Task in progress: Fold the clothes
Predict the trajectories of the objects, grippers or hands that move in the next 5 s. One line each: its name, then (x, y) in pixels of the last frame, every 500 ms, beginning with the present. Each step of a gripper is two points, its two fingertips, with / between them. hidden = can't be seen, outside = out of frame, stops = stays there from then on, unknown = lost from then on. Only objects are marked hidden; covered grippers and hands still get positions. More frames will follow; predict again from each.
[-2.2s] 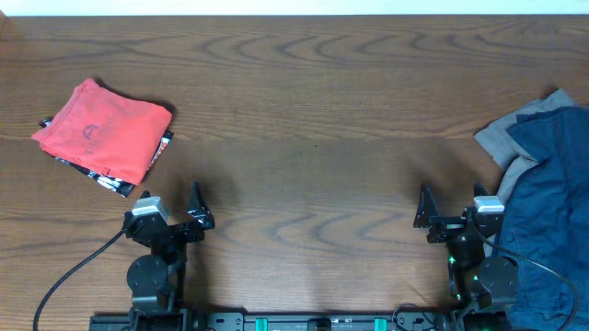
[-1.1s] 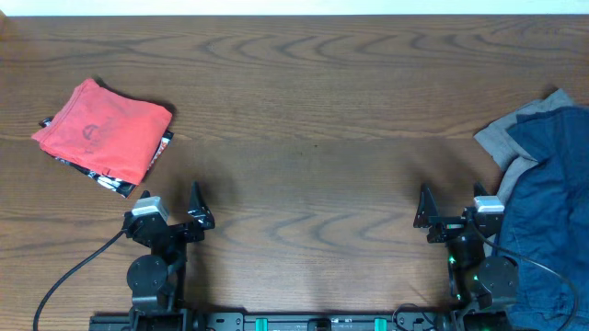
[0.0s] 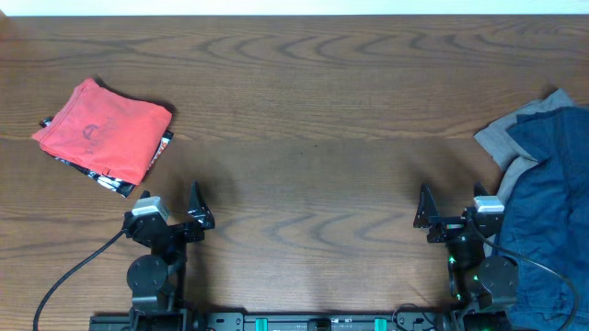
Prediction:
navy blue shorts: (552, 211) (552, 211) (552, 211) (552, 211) (552, 211) (552, 211) (551, 211) (544, 203) (511, 170) (451, 162) (391, 154)
robot's left gripper: (150, 192)/(195, 183) (150, 192)/(195, 183) (150, 192)/(195, 183) (167, 198)/(211, 192) (162, 203)/(209, 192) (165, 205)/(211, 195) (165, 205)/(211, 195) (165, 205)/(211, 195) (164, 205)/(211, 194) (164, 199)/(210, 188) (179, 194)/(221, 179)
robot's right gripper: (425, 184)/(474, 183) (425, 184)/(474, 183) (424, 184)/(473, 183) (421, 194)/(468, 195) (445, 191)/(495, 202) (490, 215)/(529, 244) (505, 235)/(523, 252) (517, 206)/(517, 206) (458, 135)/(458, 135) (322, 125)/(324, 124) (364, 135)/(408, 134)

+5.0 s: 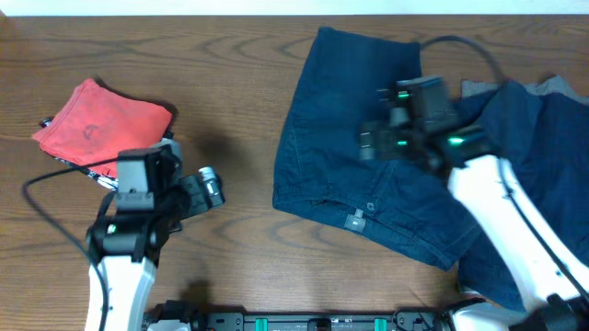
navy blue shorts: (391, 154) (391, 154) (353, 145) (306, 134) (291, 133) (289, 133) (289, 133) (290, 142) (291, 151) stops
robot's left gripper: (179, 194)/(221, 179) (252, 204)/(287, 192) (267, 193)/(268, 193) (168, 133)/(205, 111) (221, 240)/(260, 219) (238, 246)/(267, 213) (245, 252)/(263, 221) (248, 244)/(249, 243) (244, 265)/(244, 264) stops
robot's right gripper: (364, 135)/(408, 134) (450, 152)/(497, 170) (450, 154)/(498, 172) (450, 157)/(498, 173) (444, 161)/(491, 175) (442, 162)/(489, 176) (442, 161)/(489, 176) (434, 165)/(479, 181) (404, 204)/(436, 223) (422, 220)/(425, 223) (437, 194)/(437, 194)

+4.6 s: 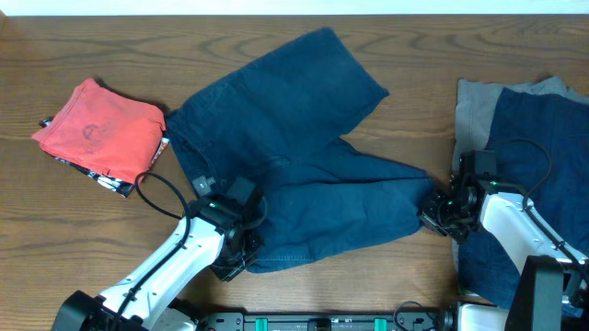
navy blue shorts: (291, 156) (293, 152) (313, 125) (299, 118) (281, 118) (276, 117) (287, 128) (317, 146) (324, 150) (320, 152) (300, 156)
robot's left gripper: (244, 265)/(245, 264) (248, 266)/(249, 266) (253, 209)/(254, 209) (200, 150)/(201, 149) (195, 138)/(210, 113) (201, 175)/(218, 148) (205, 199)/(225, 173) (200, 192)/(233, 169) (203, 176)/(233, 155) (235, 168)/(236, 167) (228, 148)/(229, 148)
robot's right gripper: (423, 222)/(423, 222) (445, 179)/(445, 179) (467, 100)/(467, 100) (388, 45)/(388, 45) (334, 54)/(362, 51) (357, 90)/(380, 90) (367, 121)/(392, 121) (402, 161)/(435, 164) (401, 135)/(448, 141) (404, 134)/(418, 135) (329, 161)/(329, 161)

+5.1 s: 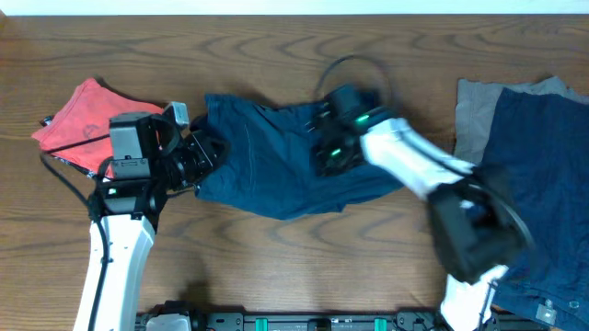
navy blue shorts: (296, 156) (286, 160) (291, 162) (306, 161) (315, 165) (321, 166) (320, 167) (325, 172) (342, 169) (342, 169) (350, 173)
robot's left gripper: (227, 143)/(227, 143) (224, 132)/(225, 132) (230, 133)/(231, 132) (293, 126)/(294, 126) (329, 134)/(343, 127) (267, 137)/(283, 130) (262, 181)/(278, 175) (283, 226)/(291, 223) (258, 145)/(290, 143) (281, 132)/(311, 133) (312, 163)/(330, 163)
robot's right gripper: (308, 175)/(308, 175) (266, 196)/(269, 194) (360, 158)/(364, 157) (365, 176)/(368, 175) (366, 185)/(375, 184) (373, 123)/(383, 121) (336, 204)/(344, 202) (368, 169)/(379, 170) (372, 138)/(392, 139) (363, 156)/(386, 156) (364, 157)/(389, 157)

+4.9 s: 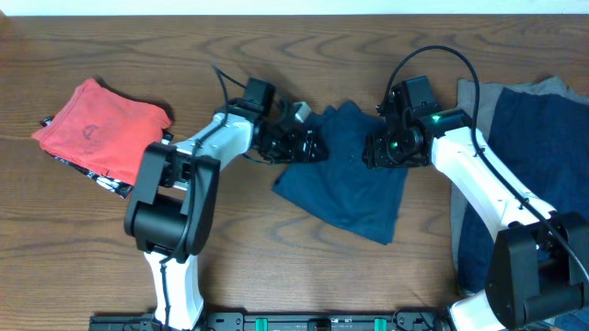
navy blue shorts: (346, 172) (364, 177) (247, 150) (129, 122) (104, 123) (105, 128) stops
robot's left gripper: (304, 157)/(329, 156) (330, 169)/(330, 169) (210, 104)/(211, 104) (78, 123)/(78, 122) (55, 166)/(81, 128) (159, 131)/(196, 112) (196, 181)/(240, 175) (169, 185)/(219, 185) (167, 211)/(217, 212) stops
robot's right gripper: (364, 157)/(389, 157) (366, 160)/(390, 160) (375, 161)/(399, 162) (375, 162)/(400, 163) (375, 162)/(400, 163) (395, 147)/(437, 154) (421, 161)/(466, 173) (451, 167)/(503, 179) (459, 190)/(512, 204) (458, 205)/(511, 220) (439, 183)/(492, 183)

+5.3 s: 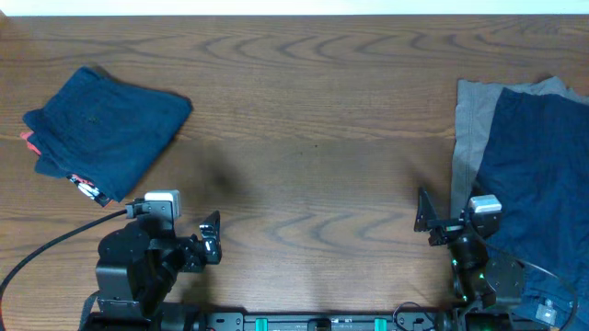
robot's left gripper: (168, 214)/(217, 215) (168, 214)/(217, 214) (169, 214)/(219, 215) (169, 217)/(219, 220) (171, 191)/(220, 194) (179, 181)/(226, 186) (166, 187)/(213, 186) stops

